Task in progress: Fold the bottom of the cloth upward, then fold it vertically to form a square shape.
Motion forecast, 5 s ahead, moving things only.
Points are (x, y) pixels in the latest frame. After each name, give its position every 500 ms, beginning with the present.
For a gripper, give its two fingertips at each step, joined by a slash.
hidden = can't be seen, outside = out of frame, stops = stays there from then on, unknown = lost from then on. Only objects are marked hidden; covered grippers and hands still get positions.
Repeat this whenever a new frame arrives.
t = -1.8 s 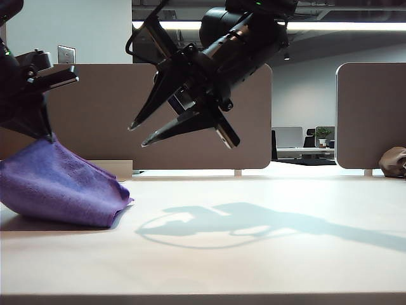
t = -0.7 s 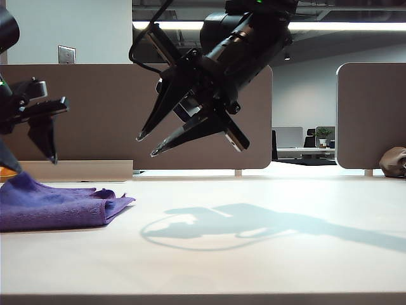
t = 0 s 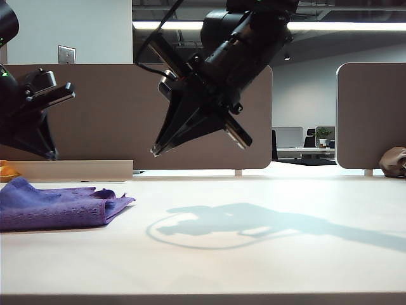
robot's left gripper: (57, 159)/(58, 158) (55, 98)/(57, 97) outside outside outside outside outside outside stops
robot's right gripper: (152, 154)/(153, 155) (190, 94)/(191, 94) (205, 12)/(206, 13) outside outside outside (251, 68)/(252, 69) (231, 110)/(232, 110) (232, 110)/(233, 110) (234, 95)/(235, 95) (297, 27)/(298, 28)

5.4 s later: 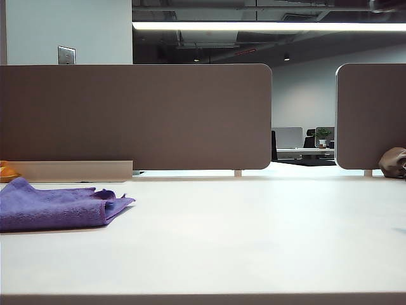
robot's right gripper: (382, 2)/(383, 3) outside outside outside outside outside outside outside stops

